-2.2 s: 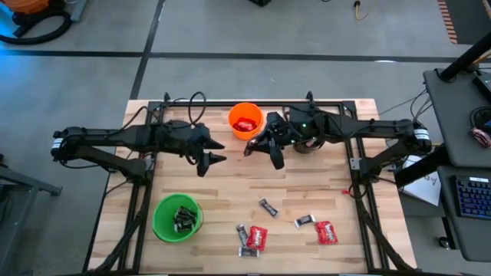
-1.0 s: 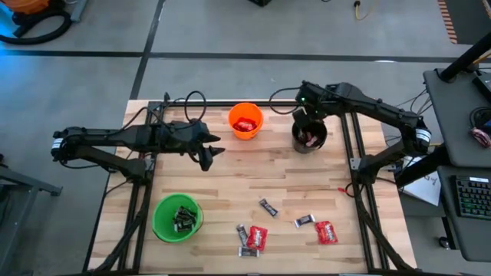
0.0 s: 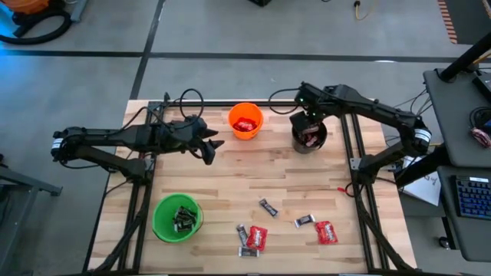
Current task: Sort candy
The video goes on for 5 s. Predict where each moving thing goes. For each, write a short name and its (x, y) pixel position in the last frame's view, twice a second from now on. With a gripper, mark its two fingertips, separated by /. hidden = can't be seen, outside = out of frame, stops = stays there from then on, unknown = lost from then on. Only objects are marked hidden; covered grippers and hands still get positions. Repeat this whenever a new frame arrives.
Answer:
dark candy bar with silver ends: (269, 208) (269, 208) (269, 208) hidden hidden (256, 194) (253, 190) (251, 188) (252, 189) (228, 193) hidden
robot's left gripper: (218, 133)/(224, 141) (222, 144)/(227, 152) (229, 160)/(231, 169) (223, 152)/(227, 162) (220, 151)/(223, 161) (228, 188)/(226, 199) (241, 184)/(239, 195) (254, 180)/(256, 192) (256, 186)/(257, 187) (244, 185)/(244, 187) (188, 206)/(188, 208)
robot's right gripper: (303, 119)/(313, 114) (289, 151)/(296, 146) (282, 189)/(289, 180) (271, 210)/(276, 201) (267, 212)/(273, 204) (268, 207)/(269, 207) (249, 190)/(250, 189) (248, 190)/(249, 189) (248, 191)/(249, 188) (254, 192)/(257, 183) (267, 194)/(271, 184)

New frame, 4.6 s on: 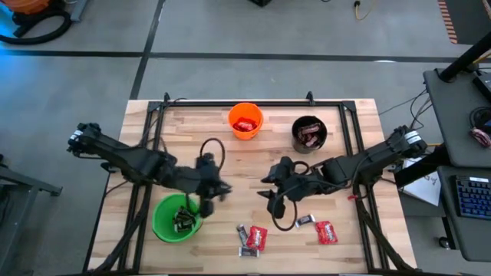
dark candy bar with silver ends: (223, 193) hidden hidden hidden hidden (183, 217) stops
red candy packet: (326, 232) (326, 232) (326, 232) (326, 232) (326, 232) (326, 232) (326, 232) (319, 223) (302, 199) (286, 176) (267, 150)
robot's left gripper: (233, 189)/(233, 190) (186, 208)/(186, 210) (182, 209)/(182, 211) (181, 209)/(181, 212) (184, 208)/(184, 218) (208, 186)/(208, 197) (225, 178)/(223, 187) (235, 180)/(234, 187) (235, 179)/(235, 186) (221, 180)/(222, 185) (219, 171)/(221, 177)
robot's right gripper: (258, 192)/(261, 182) (267, 195)/(271, 185) (267, 196)/(271, 187) (272, 202)/(277, 195) (292, 220)/(299, 213) (320, 231)/(327, 225) (323, 237)/(331, 233) (322, 237)/(326, 234) (327, 239)/(328, 238) (303, 202)/(303, 201) (260, 134)/(260, 134)

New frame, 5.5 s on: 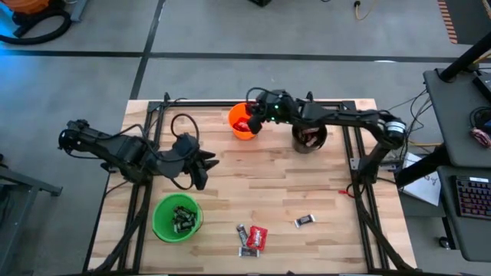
robot's left gripper: (216, 156)/(219, 161) (215, 154)/(218, 158) (215, 153)/(218, 158) (228, 174)/(229, 180) (234, 200)/(233, 206) (238, 215)/(235, 221) (241, 223)/(237, 229) (243, 228)/(239, 234) stops
robot's right gripper: (249, 109)/(249, 108) (245, 110)/(246, 110) (244, 112)/(248, 108) (259, 143)/(263, 138) (283, 195)/(286, 189) (311, 238)/(315, 232) stops

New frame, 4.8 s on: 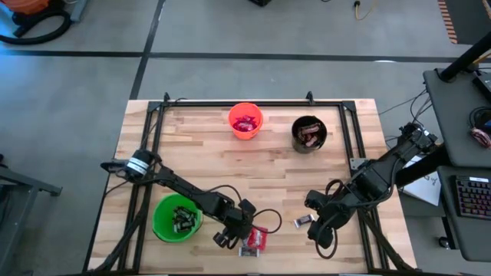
dark candy bar with silver ends: (243, 235) (245, 234) (250, 222) (224, 214) (198, 207) hidden hidden (185, 214) stops
red candy packet: (257, 238) (261, 233) (269, 227) stops
robot's left gripper: (245, 230)/(240, 235) (244, 230)/(242, 232) (247, 219)/(246, 221) (235, 195)/(234, 198) (184, 200)/(184, 202) (179, 207)/(179, 212) (184, 208)/(183, 218) (208, 193)/(207, 202) (214, 178)/(214, 185) stops
robot's right gripper: (310, 238)/(314, 231) (309, 237)/(313, 230) (307, 235)/(311, 227) (301, 227)/(305, 220) (296, 219)/(299, 212) (294, 218)/(298, 210) (297, 222)/(302, 216) (301, 223)/(305, 216) (284, 226)/(283, 216) (274, 231)/(272, 222) (273, 227)/(272, 225)

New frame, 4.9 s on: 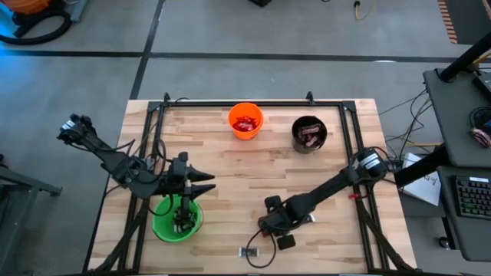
red candy packet: (271, 225) (267, 219) (245, 148) (244, 118) (243, 106) (243, 120) stops
robot's left gripper: (215, 178)/(216, 185) (217, 177)/(218, 184) (216, 175)/(218, 182) (215, 170)/(217, 176) (213, 161)/(216, 166) (213, 158)/(217, 162) (217, 165)/(219, 170) (240, 205)/(241, 212) (245, 237)/(245, 245) (245, 251)/(244, 258) (246, 249)/(246, 259)
robot's right gripper: (273, 229)/(272, 224) (270, 219)/(270, 218) (247, 154)/(247, 154) (247, 111)/(247, 111) (244, 103)/(244, 103) (244, 108)/(248, 102) (262, 118)/(265, 111) (280, 165)/(282, 158) (306, 216)/(307, 207) (316, 230)/(315, 219) (316, 231)/(315, 220)

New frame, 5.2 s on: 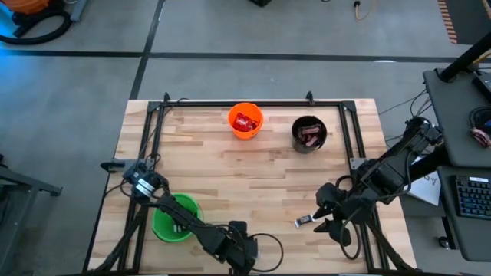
dark candy bar with silver ends: (249, 251) (249, 251) (250, 251) hidden (259, 203) (254, 205) (248, 207) (244, 208) (244, 208) (243, 207) hidden
robot's left gripper: (247, 246)/(247, 258) (248, 248)/(248, 259) (249, 250)/(249, 250) (247, 241)/(247, 241) (251, 207)/(251, 207) (251, 189)/(251, 189) (250, 187)/(250, 187) (249, 195)/(249, 195) (242, 199)/(242, 199) (226, 183)/(226, 183) (219, 174)/(219, 174)
robot's right gripper: (315, 231)/(314, 220) (314, 230)/(313, 218) (312, 226)/(311, 215) (310, 224)/(310, 213) (283, 213)/(285, 200) (260, 204)/(263, 193) (257, 194)/(261, 184) (264, 194)/(268, 184) (261, 202)/(264, 191) (246, 207)/(250, 198) (242, 207)/(248, 200)

